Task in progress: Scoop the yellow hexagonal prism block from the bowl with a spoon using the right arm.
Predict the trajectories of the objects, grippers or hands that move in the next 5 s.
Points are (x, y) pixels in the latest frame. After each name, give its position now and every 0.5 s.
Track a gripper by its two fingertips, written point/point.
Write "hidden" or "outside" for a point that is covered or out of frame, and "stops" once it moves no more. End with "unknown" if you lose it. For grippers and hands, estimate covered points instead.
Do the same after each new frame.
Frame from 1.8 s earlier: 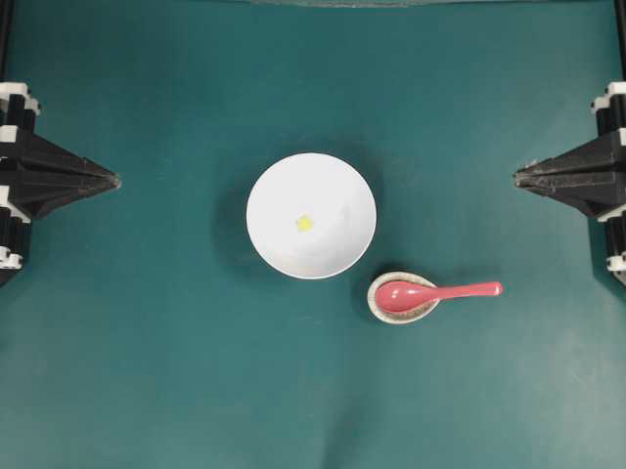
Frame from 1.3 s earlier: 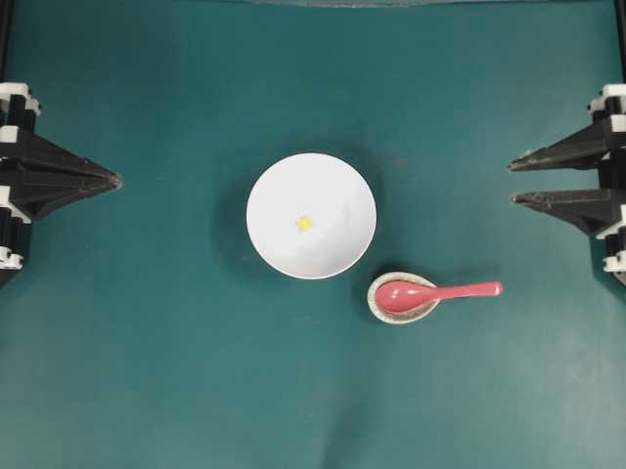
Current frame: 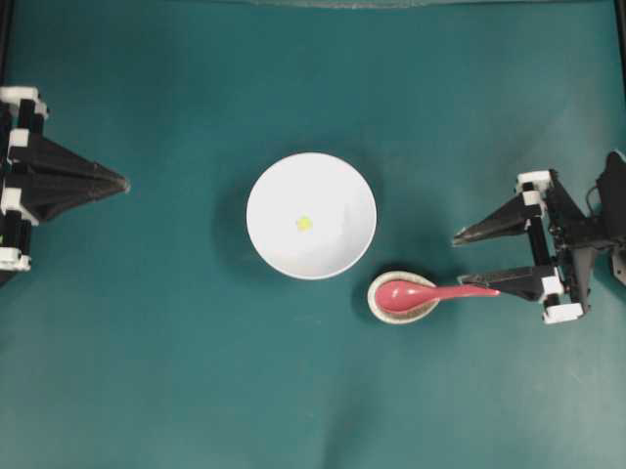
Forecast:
red ceramic spoon: (432, 294) (432, 294) (432, 294) (432, 294) (432, 294) (432, 294) (432, 294) (432, 294) (431, 294) (423, 295) (403, 275)
right gripper: (453, 241)/(458, 279) (439, 263)/(447, 300) (438, 273)/(441, 307) (443, 275)/(447, 308) (443, 275)/(446, 306) (443, 277)/(446, 305) (442, 278)/(445, 304) (441, 279)/(444, 303) (441, 282)/(443, 301) (436, 282)/(438, 300) (417, 261)/(419, 279)

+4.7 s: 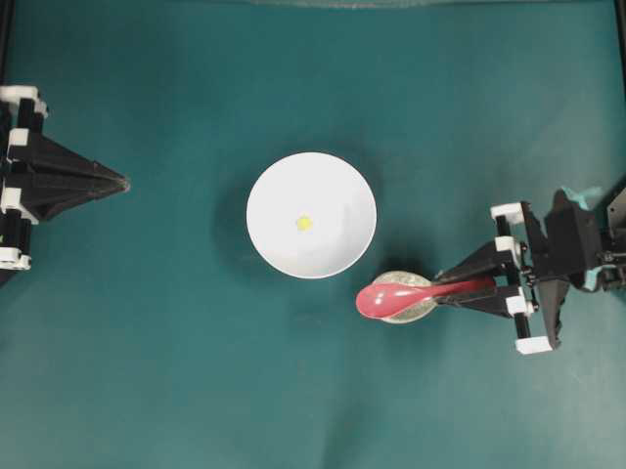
red ceramic spoon: (419, 295) (393, 261) (366, 227) (355, 211) (354, 206) (351, 220) (370, 250) (410, 285) (428, 294) (435, 293) (429, 293)
right gripper: (432, 280)/(435, 300) (406, 249)/(408, 266) (380, 217)/(380, 232) (368, 203)/(366, 215) (365, 200)/(363, 211) (363, 213)/(361, 224) (383, 241)/(381, 253) (423, 274)/(421, 287) (442, 284)/(440, 297) (448, 283)/(446, 297) (451, 280)/(448, 298)

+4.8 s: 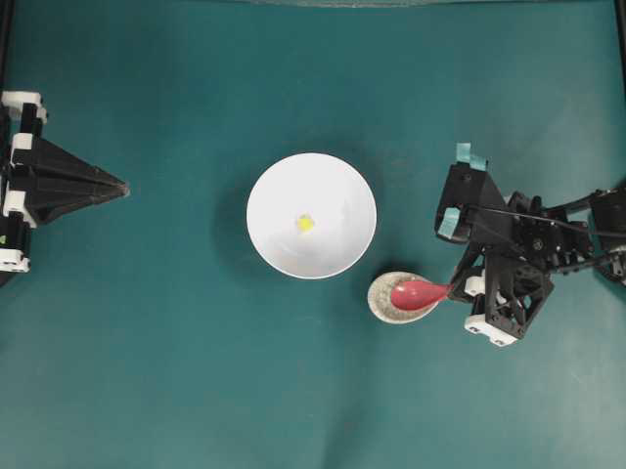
red ceramic spoon: (437, 292) (413, 296) (434, 295) stops
right gripper: (449, 283)/(447, 297) (456, 273)/(450, 301) (451, 257)/(446, 287) (449, 263)/(450, 294) (447, 269)/(453, 300) (443, 267)/(450, 297) (439, 263)/(444, 292) (439, 276)/(444, 305) (444, 279)/(448, 309) (445, 283)/(448, 308) (444, 286)/(447, 307)

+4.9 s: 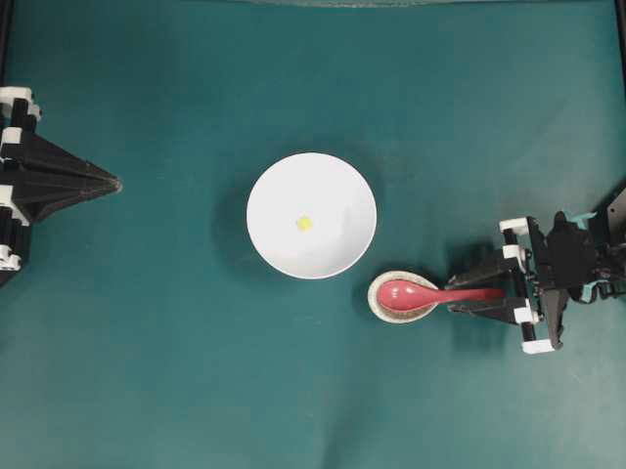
red ceramic spoon: (434, 296) (432, 295) (432, 295) (432, 295) (429, 295) (422, 287) (392, 257) (373, 225) (360, 211) (350, 217) (355, 218)
right gripper: (445, 286)/(448, 308) (442, 284)/(444, 303) (440, 284)/(442, 304) (439, 284)/(441, 303) (437, 284)/(439, 300) (431, 274)/(434, 292) (402, 244)/(402, 263) (386, 213)/(385, 231) (369, 199)/(368, 214) (357, 204)/(355, 218) (362, 207)/(359, 220)

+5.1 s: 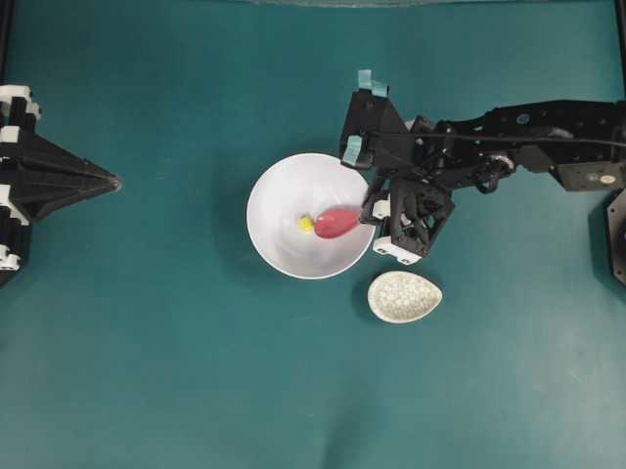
red ceramic spoon: (356, 219) (339, 215) (326, 210) (320, 209) (316, 210) (317, 209) (332, 209) (366, 207) (364, 214) (359, 213) (355, 216)
yellow hexagonal block: (304, 224) (290, 220) (279, 213) (273, 211) (268, 211) (275, 211) (321, 224) stops
right gripper: (363, 208)/(360, 221) (344, 206)/(341, 218) (331, 201)/(328, 213) (325, 199)/(322, 211) (323, 199)/(320, 213) (327, 198)/(324, 211) (340, 198)/(338, 211) (374, 196)/(371, 208) (371, 203)/(368, 214) (362, 203)/(358, 214) (358, 206)/(354, 217)

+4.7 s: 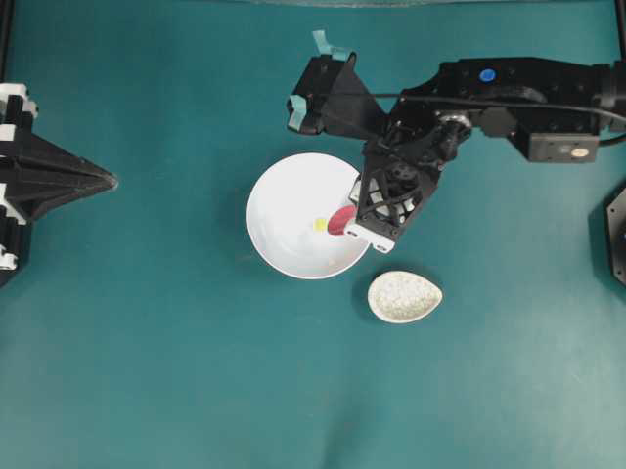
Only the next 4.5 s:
red ceramic spoon: (358, 214) (353, 218) (353, 220) (339, 216) (326, 214) (315, 214) (312, 215) (320, 222) (326, 224) (328, 221)
yellow hexagonal block: (321, 224) (321, 224) (321, 224) (305, 219) (290, 215) (276, 207) (285, 212) (316, 219) (323, 202) (321, 208)
right gripper: (361, 203)/(357, 215) (355, 207)/(351, 219) (354, 209)/(350, 221) (340, 207)/(337, 218) (328, 206)/(325, 218) (323, 206)/(320, 218) (326, 206)/(323, 219) (329, 206)/(329, 225) (331, 205)/(338, 230) (334, 204)/(353, 225)

